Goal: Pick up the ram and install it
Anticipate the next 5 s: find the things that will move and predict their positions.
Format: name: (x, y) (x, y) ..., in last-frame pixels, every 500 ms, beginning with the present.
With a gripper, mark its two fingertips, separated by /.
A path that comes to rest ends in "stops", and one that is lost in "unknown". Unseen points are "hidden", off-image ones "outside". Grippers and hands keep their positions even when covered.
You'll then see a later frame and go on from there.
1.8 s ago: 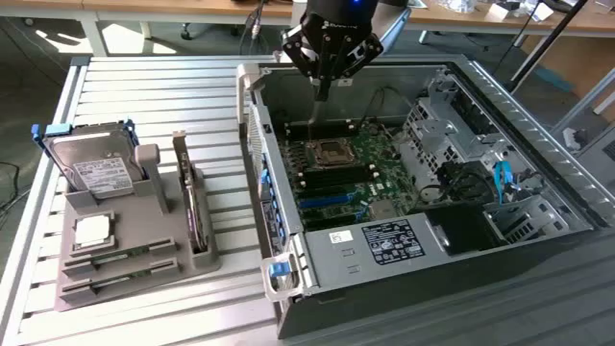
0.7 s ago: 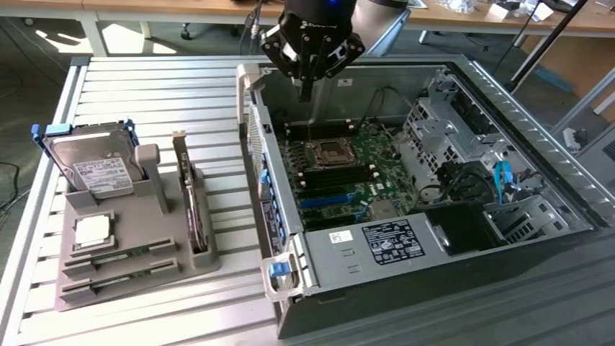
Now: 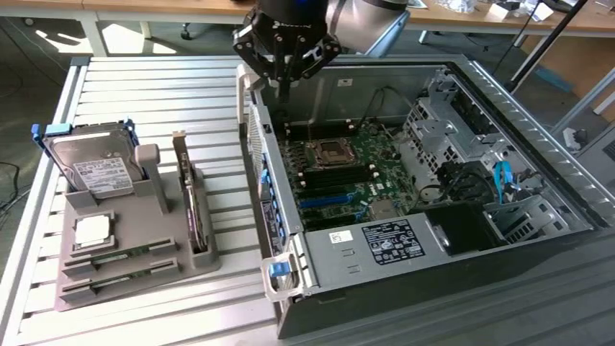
gripper: (282, 97)/(282, 97) (261, 98)/(260, 98) (241, 99)/(241, 99) (225, 100)/(224, 100) (207, 101)/(206, 101) (188, 102)/(187, 102) (168, 104)/(167, 104) (138, 105)/(138, 105) (132, 106)/(132, 106) (132, 106)/(132, 106) (134, 112)/(134, 112)

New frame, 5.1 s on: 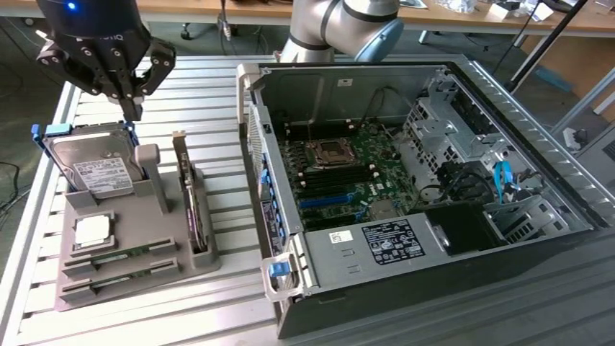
gripper: (135, 114)/(134, 114) (136, 121)/(135, 121) (137, 128)/(137, 128) (139, 135)/(138, 135) (139, 138)/(139, 138) (139, 140)/(139, 140) (139, 145)/(138, 145) (138, 153)/(138, 153) (138, 163)/(137, 163) (137, 173)/(137, 174) (136, 185)/(136, 186)

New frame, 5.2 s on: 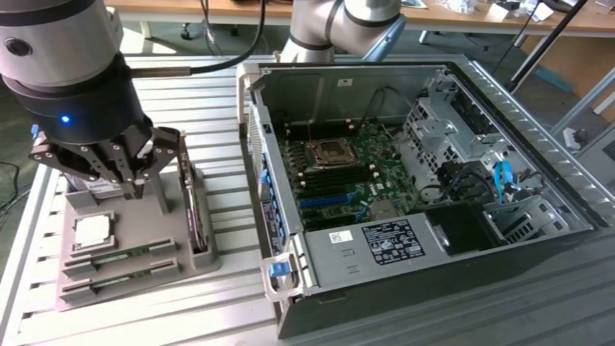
gripper: (136, 192)/(135, 193) (135, 210)/(135, 210) (135, 213)/(134, 213) stops

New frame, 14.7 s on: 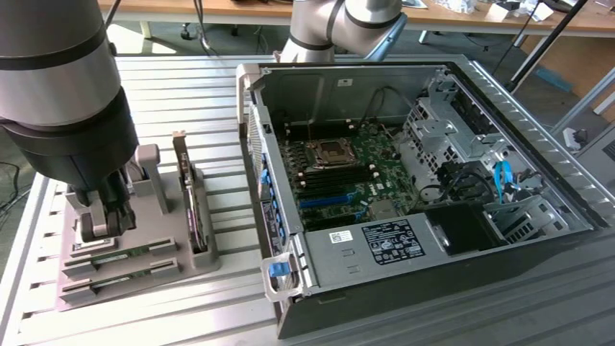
gripper: (124, 223)/(124, 223) (126, 226)/(126, 226) (127, 229)/(127, 229) (129, 231)/(129, 232) (131, 234)/(131, 235) (133, 238)/(133, 238) (135, 241)/(135, 242) (136, 244)/(136, 244) (138, 247)/(138, 248) stops

